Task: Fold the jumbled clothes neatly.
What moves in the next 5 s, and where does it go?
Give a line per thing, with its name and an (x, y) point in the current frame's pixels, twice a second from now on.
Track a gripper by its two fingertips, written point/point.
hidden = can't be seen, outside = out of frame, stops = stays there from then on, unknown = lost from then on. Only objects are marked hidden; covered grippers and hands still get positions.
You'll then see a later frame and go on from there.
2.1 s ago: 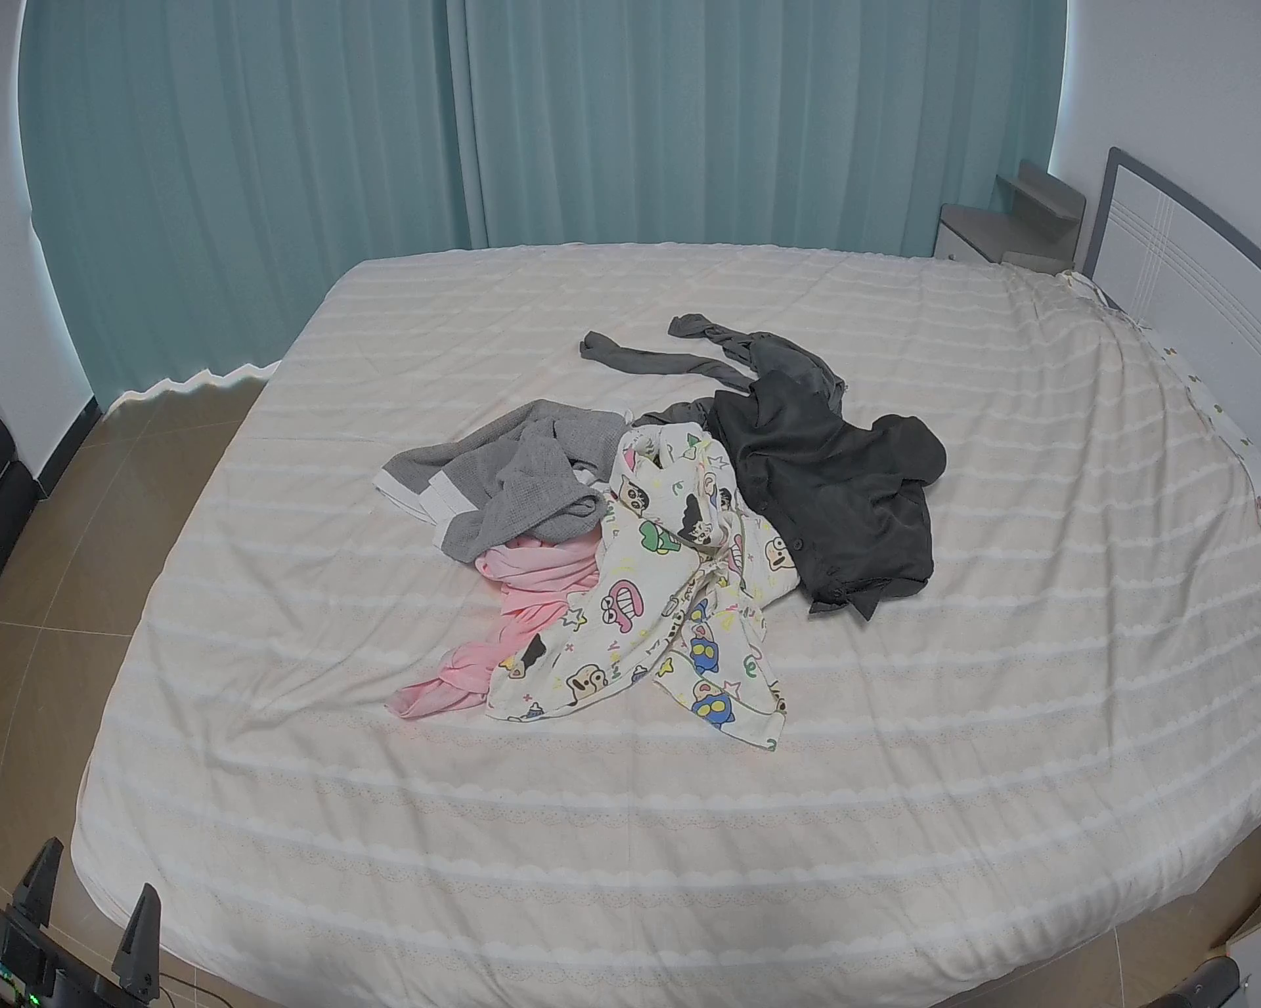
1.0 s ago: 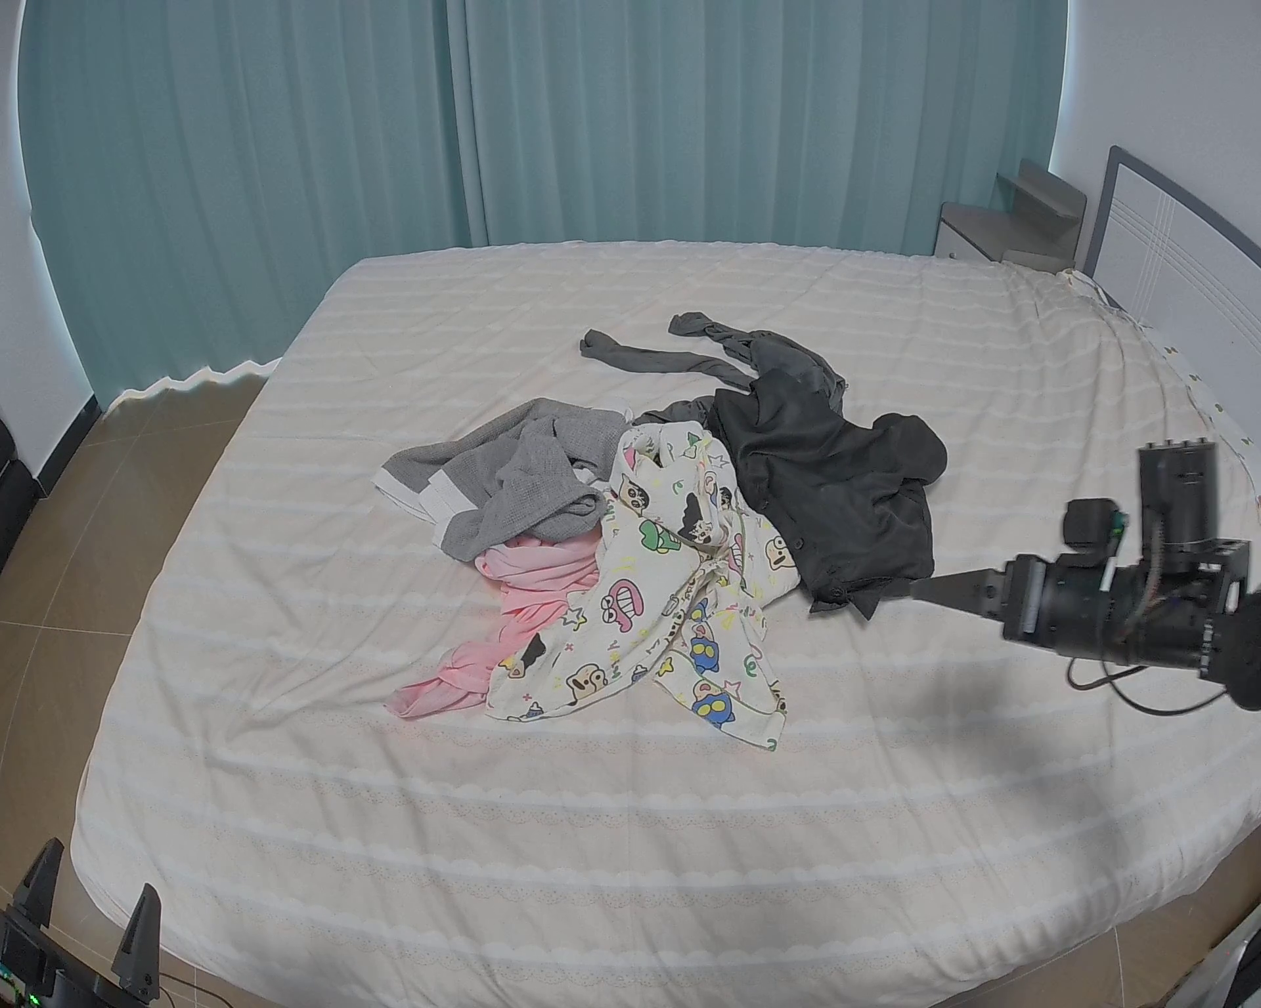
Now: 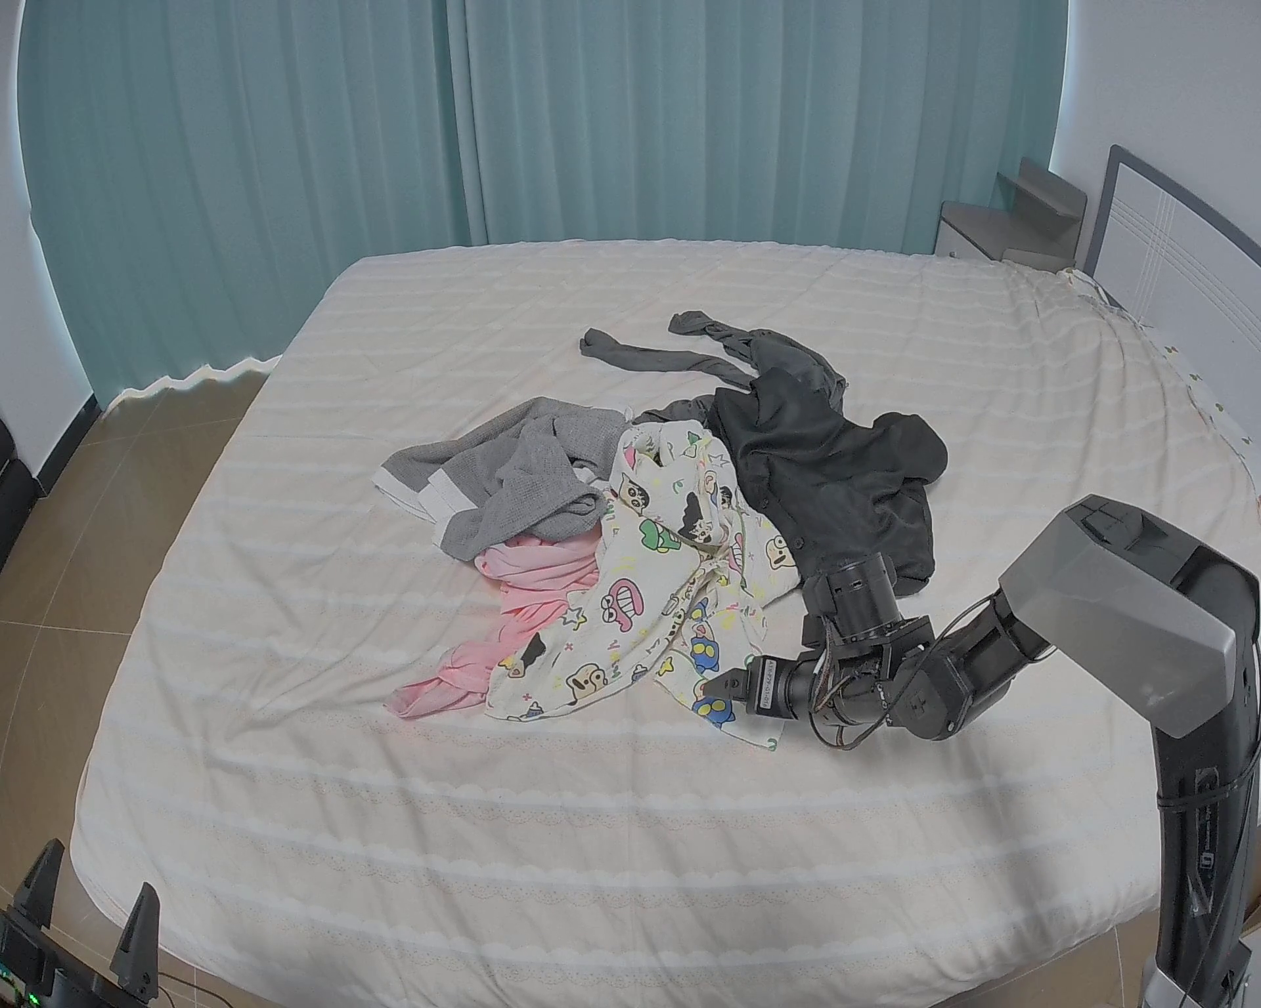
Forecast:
white cartoon-print pajama shirt: (664, 587) (664, 586) (664, 585) (673, 584) (716, 580) (759, 577) (789, 577) (816, 571) (823, 578) (822, 575) (838, 576)
robot's left gripper: (59, 849)/(144, 893) (59, 849)/(144, 892) (59, 849)/(144, 892) (59, 848)/(146, 894) (0, 790)/(80, 892) (133, 725)/(214, 855) (389, 740)/(461, 857) (484, 694)/(562, 780) (539, 784)/(616, 868) (595, 777)/(675, 864) (620, 739)/(706, 809)
robot's right gripper: (707, 680)/(785, 694) (681, 673)/(760, 687) (723, 675)/(727, 675) (751, 651)/(756, 652) (806, 566)/(810, 567) (863, 415)/(866, 418) (909, 305)/(910, 309) (926, 270)/(926, 275) (935, 259)/(934, 265) (931, 251)/(930, 257) (935, 242)/(934, 249)

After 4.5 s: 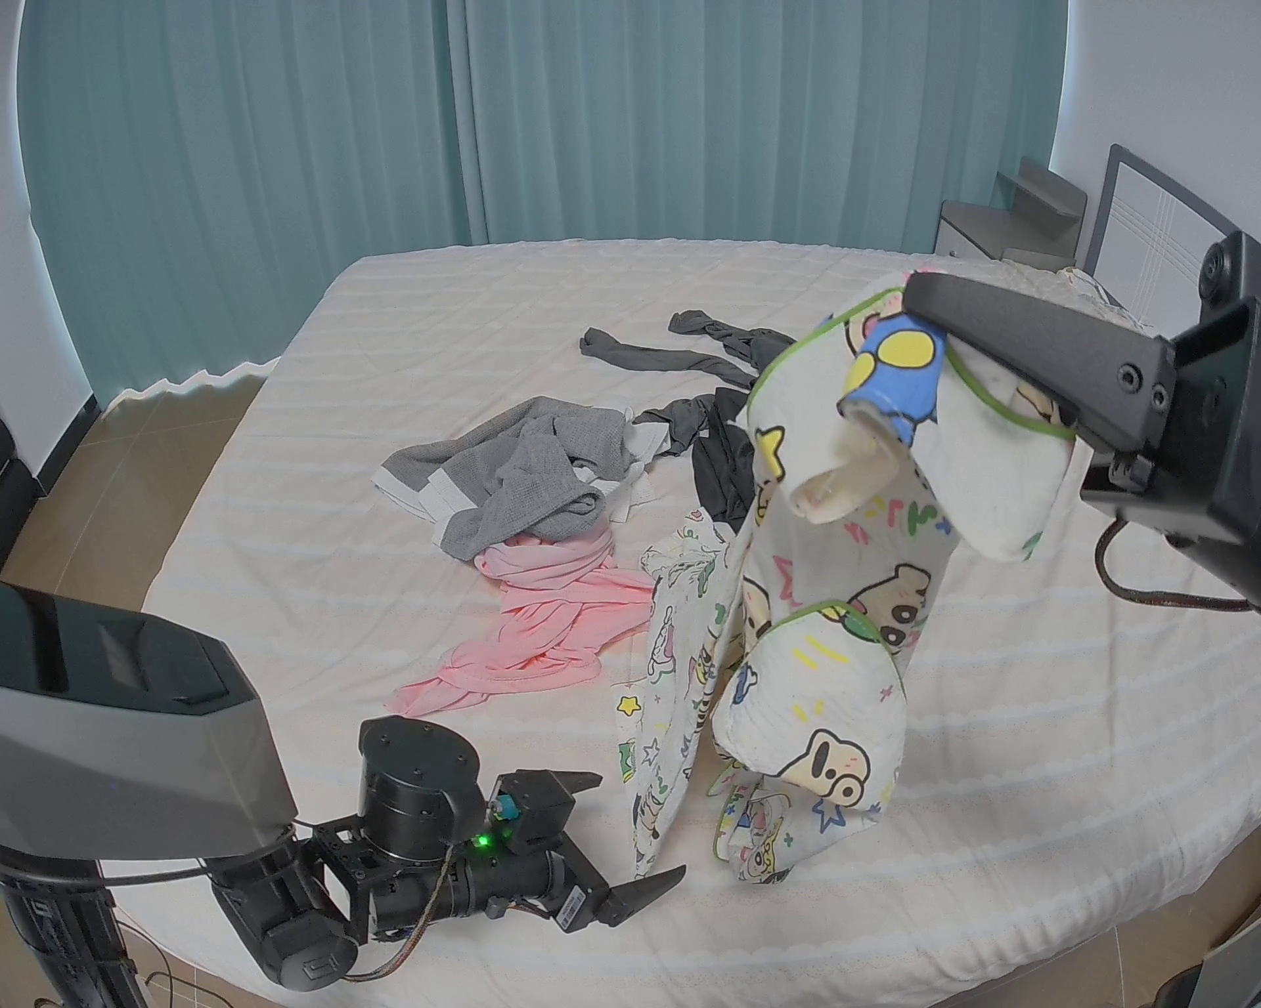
white cartoon-print pajama shirt: (822, 575) (838, 576) (855, 578) (867, 597) (824, 574) (742, 494) (717, 479) (703, 471) (699, 479) (691, 493) (696, 496)
robot's left gripper: (595, 777)/(675, 864) (620, 739)/(706, 809) (664, 759)/(680, 769) (624, 721)/(629, 723) (487, 556)/(492, 557) (253, 214)/(258, 211) (190, 227)/(195, 224) (195, 265)/(200, 263) stops
robot's right gripper: (931, 251)/(930, 257) (935, 242)/(934, 249) (951, 239)/(950, 245) (1027, 276)/(1026, 281) (1111, 317)/(1111, 320) (1205, 212)/(1205, 216) (1218, 209)/(1218, 214) (1208, 243)/(1207, 247) stops

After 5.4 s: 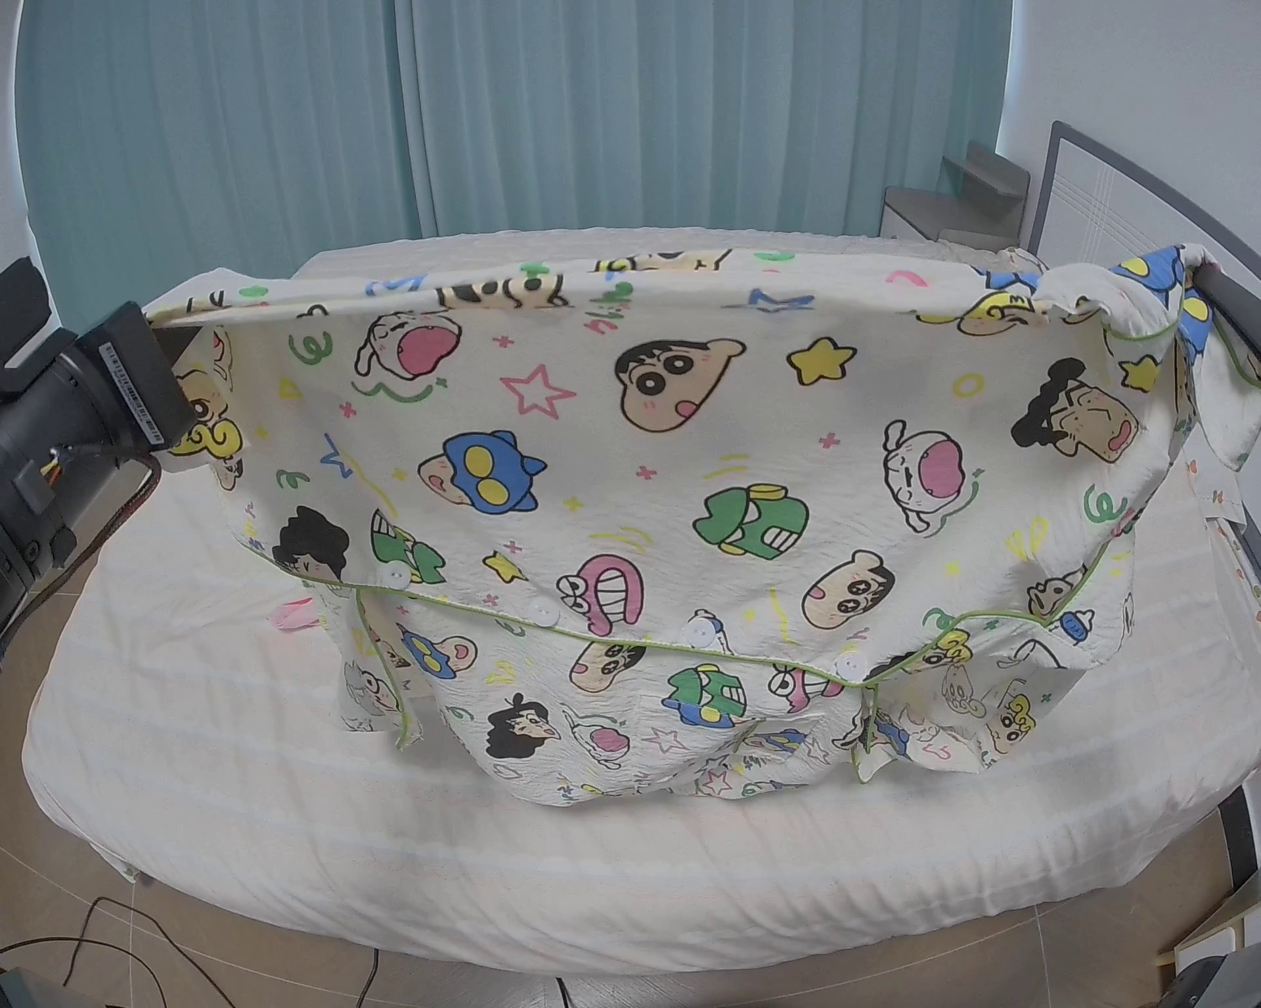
white cartoon-print pajama shirt: (699, 498) (702, 493) (704, 488) (711, 474) (721, 455) (728, 484) (743, 602) (744, 654) (741, 672) (731, 718) (713, 755)
robot's left gripper: (198, 280)/(203, 277) (190, 275)/(195, 272) (188, 273)/(193, 270) (195, 302)/(200, 300) (175, 303)/(180, 301) (167, 343)/(171, 341) (231, 517)/(235, 517) (336, 511)/(341, 510) (418, 477)/(423, 477) (470, 506)/(475, 506) (490, 571)/(495, 571)
robot's right gripper: (1207, 257)/(1206, 261) (1207, 257)/(1206, 261) (1214, 236)/(1213, 240) (1217, 235)/(1215, 239) (1240, 231)/(1238, 235) outside (1186, 335)/(1186, 338) (1119, 362)/(1121, 364) (1075, 350)/(1077, 353) (1012, 402)/(1015, 404) (962, 490)/(964, 492)

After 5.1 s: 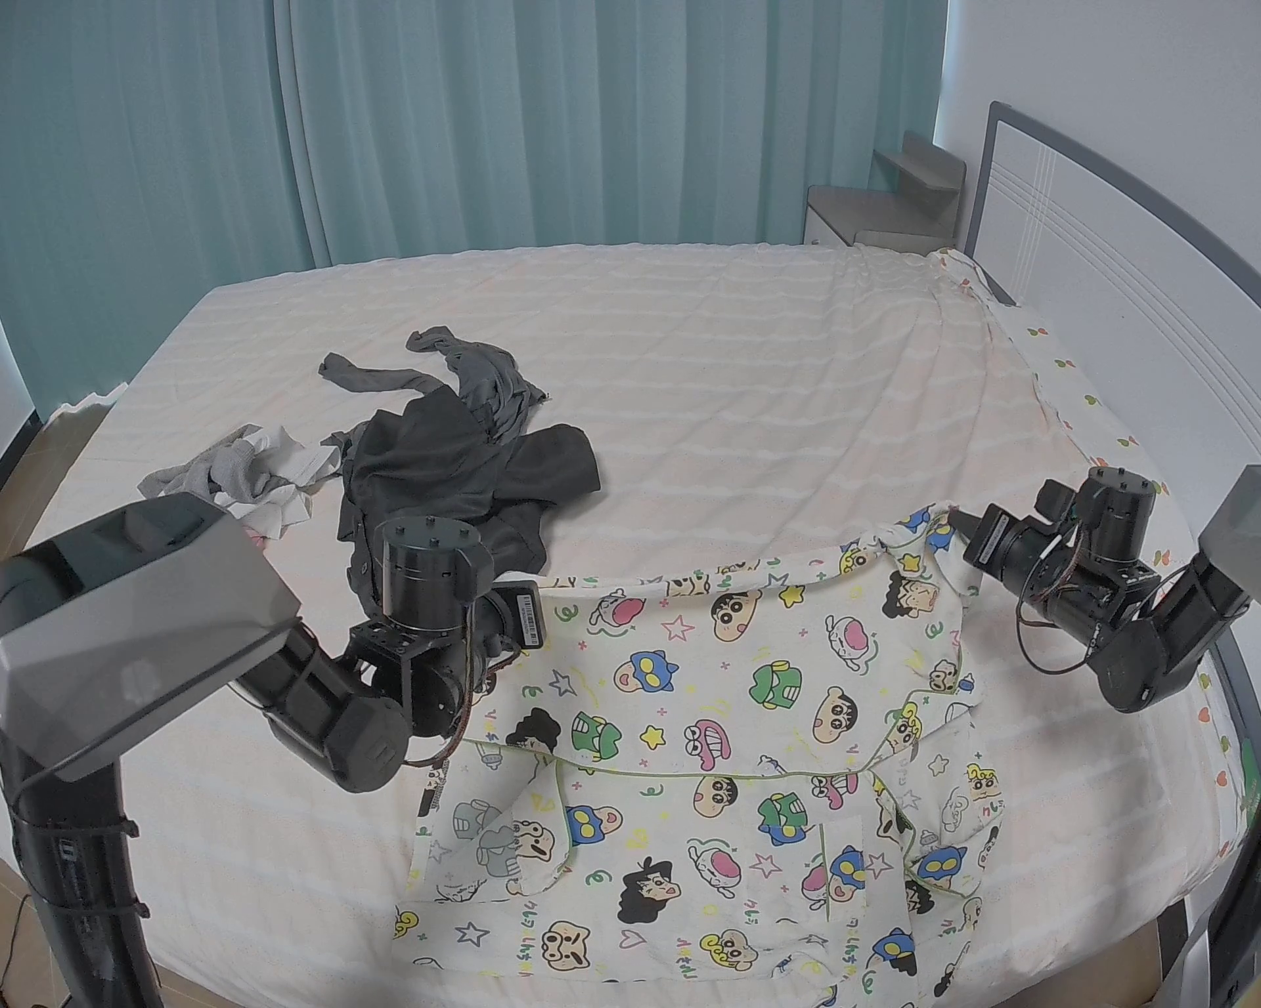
robot's left gripper: (488, 575)/(502, 574) (436, 549)/(524, 522) (394, 560)/(476, 528) (376, 578)/(453, 531) (436, 675)/(513, 621) (479, 802)/(576, 781) (470, 833)/(580, 857) (494, 819)/(601, 847) (481, 817)/(583, 847) (523, 834)/(530, 836) (510, 814)/(516, 814)
robot's right gripper: (952, 507)/(955, 509) (915, 485)/(957, 537) (937, 497)/(954, 577) (988, 425)/(988, 514) (966, 506)/(990, 586) (991, 560)/(1024, 625) (1020, 574)/(1069, 619) (1028, 578)/(1081, 616) (1020, 584)/(1075, 620) stops

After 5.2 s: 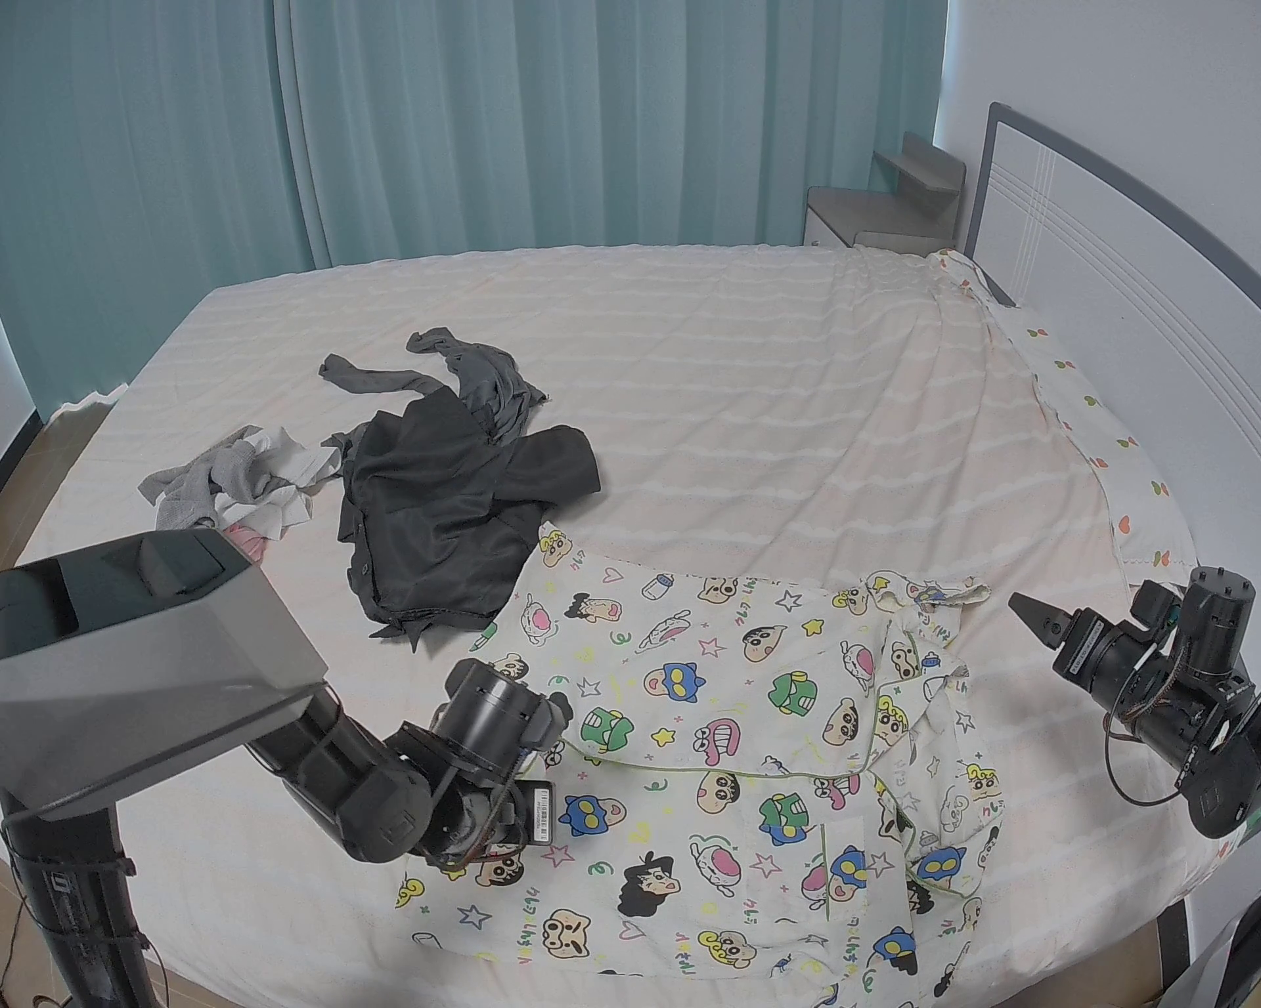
robot's left gripper: (510, 805)/(515, 805) (483, 787)/(488, 787) (425, 773)/(498, 762) (405, 760)/(499, 753) (394, 775)/(481, 743) (373, 775)/(434, 717) (370, 778)/(431, 719) (376, 789)/(438, 732) stops
robot's right gripper: (1016, 590)/(1071, 625) (1014, 592)/(1069, 627) (1013, 593)/(1068, 627) (1015, 591)/(1070, 626) (1006, 651)/(1056, 679) (976, 709)/(1021, 729) (952, 710)/(996, 725) (944, 739)/(979, 750) (969, 740)/(971, 741) (954, 723)/(985, 756) (964, 699)/(988, 752)

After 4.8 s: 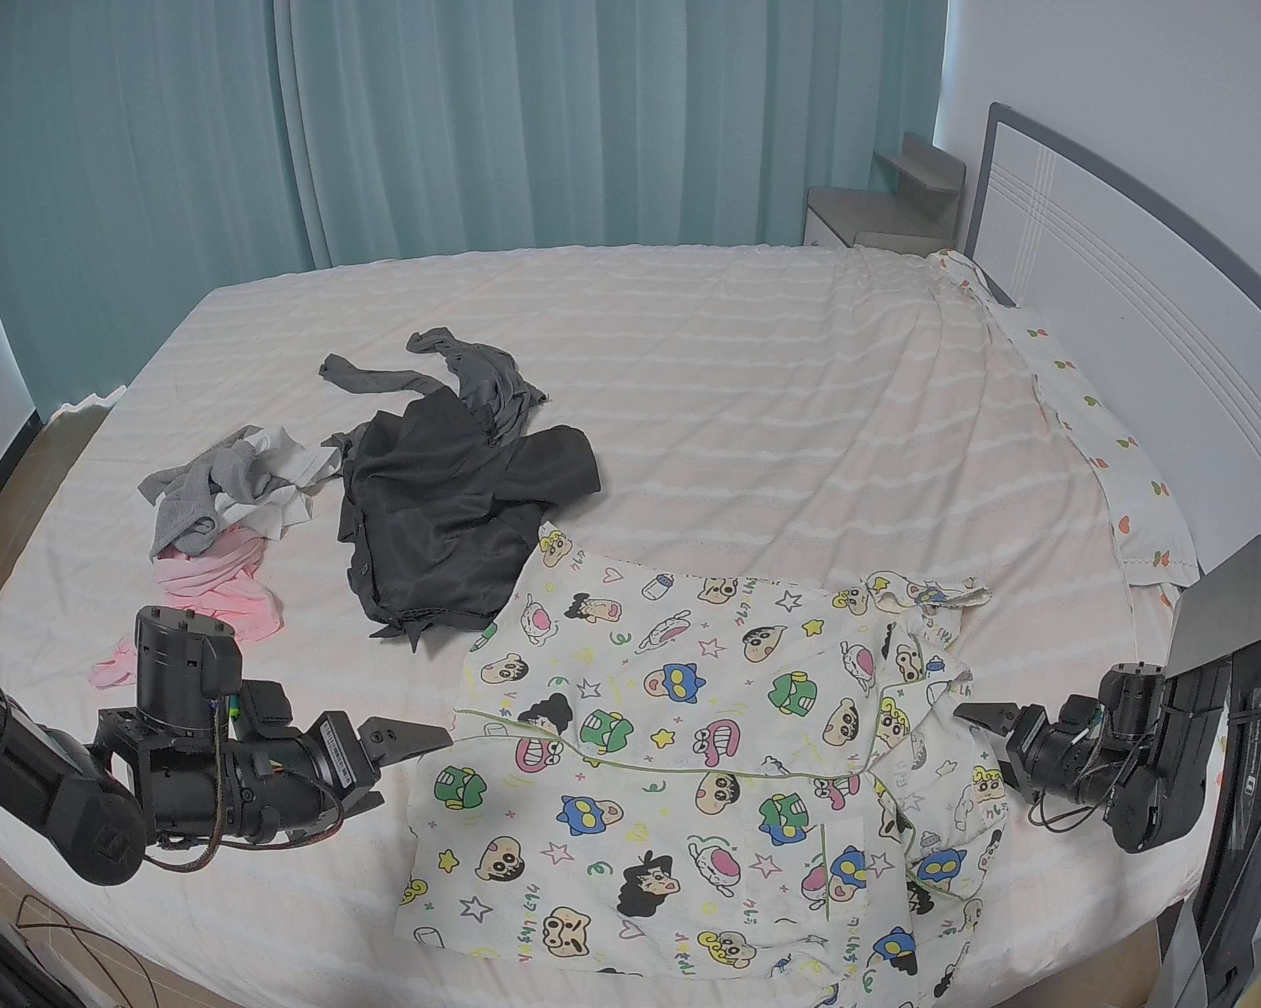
white cartoon-print pajama shirt: (707, 766) (707, 766) (723, 767) (738, 767) (751, 768) stops
robot's left gripper: (378, 794)/(441, 738) (380, 798)/(444, 742) (380, 799)/(444, 743) (380, 798)/(444, 743) (375, 799)/(441, 743) (378, 803)/(444, 747) (384, 805)/(450, 750) (387, 812)/(452, 757) stops
robot's right gripper: (960, 703)/(984, 754) (976, 733)/(979, 739) (999, 723)/(1000, 725) (1062, 703)/(1063, 705) (1086, 708)/(1088, 710) (1081, 694)/(1102, 718) (1043, 589)/(1074, 637) (904, 523)/(924, 590) (878, 545)/(903, 607) (881, 547)/(910, 606) (886, 480)/(913, 538)

